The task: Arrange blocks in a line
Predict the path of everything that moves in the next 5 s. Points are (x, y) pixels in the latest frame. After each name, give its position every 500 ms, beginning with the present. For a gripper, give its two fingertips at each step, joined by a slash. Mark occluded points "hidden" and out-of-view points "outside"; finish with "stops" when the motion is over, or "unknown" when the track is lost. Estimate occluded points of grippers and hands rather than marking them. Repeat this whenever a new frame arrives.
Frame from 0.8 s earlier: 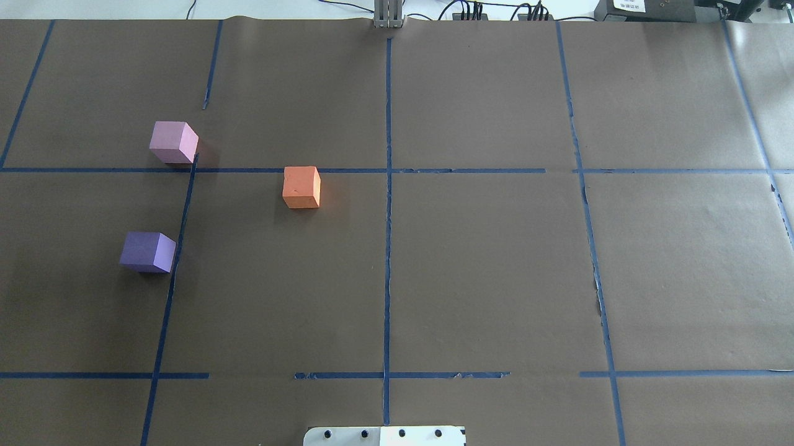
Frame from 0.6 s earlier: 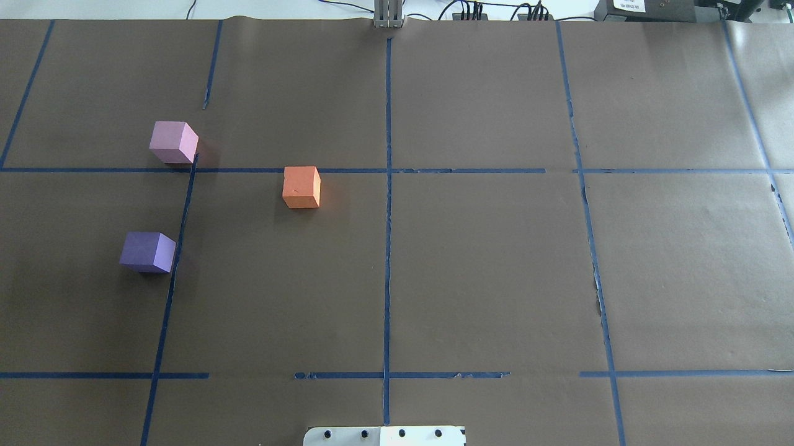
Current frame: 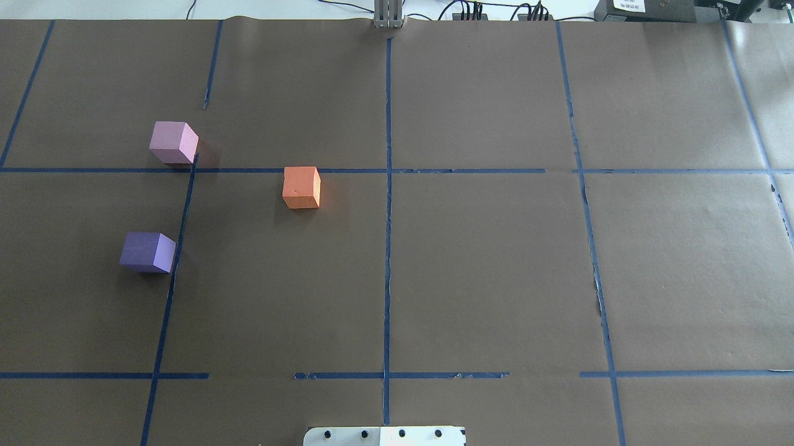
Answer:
orange block: (301, 187) (301, 187) (301, 187) (301, 187) (301, 187) (293, 183) (278, 175) (205, 172) (154, 191) stops
black robot gripper: outside (25, 116)/(52, 104) (171, 139)/(218, 130) (239, 161)/(290, 152) (263, 173)/(314, 165) (263, 176)/(310, 170) (255, 175)/(294, 172) (183, 172)/(219, 176) (133, 188)/(167, 196) (127, 193)/(173, 196) (58, 139)/(82, 134)

